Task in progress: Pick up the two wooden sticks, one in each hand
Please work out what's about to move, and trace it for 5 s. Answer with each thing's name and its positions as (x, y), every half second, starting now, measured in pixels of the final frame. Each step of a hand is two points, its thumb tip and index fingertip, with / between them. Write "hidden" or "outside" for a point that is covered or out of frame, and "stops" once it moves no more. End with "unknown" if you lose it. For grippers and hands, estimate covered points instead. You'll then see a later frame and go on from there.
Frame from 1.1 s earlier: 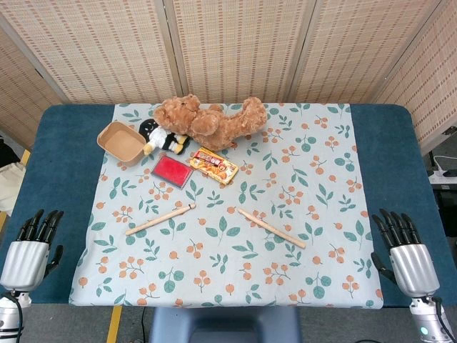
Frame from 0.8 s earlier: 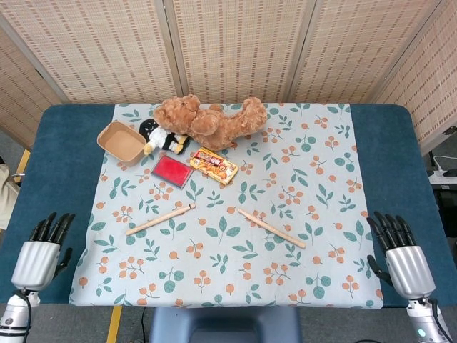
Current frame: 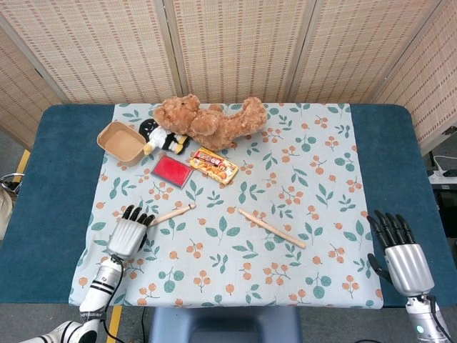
wooden stick: (161, 219) (161, 219) (160, 220) (156, 218) (149, 215) (143, 214) (142, 213) (141, 212) (140, 212) (140, 212) (149, 213)
wooden stick: (272, 229) (272, 229) (272, 229) (272, 229) (272, 229) (272, 228) (272, 226) (271, 228) (273, 230) (274, 229) (251, 238)
left robot hand: (146, 235)/(154, 216) (144, 231)/(149, 214) (144, 229)/(148, 216) (138, 228)/(142, 214) (129, 226)/(131, 213) (124, 225)/(127, 212) (122, 224)/(126, 212) (121, 223)/(124, 210) (121, 223)/(124, 210) (121, 223)/(124, 210) (136, 224)/(139, 212)
right robot hand: (370, 254)/(368, 217) (371, 254)/(370, 217) (371, 254)/(369, 217) (354, 251)/(350, 215) (325, 246)/(318, 214) (305, 243)/(297, 217) (299, 240)/(291, 217) (292, 240)/(286, 223) (292, 240)/(287, 224) (293, 238)/(289, 222) (273, 244)/(270, 230)

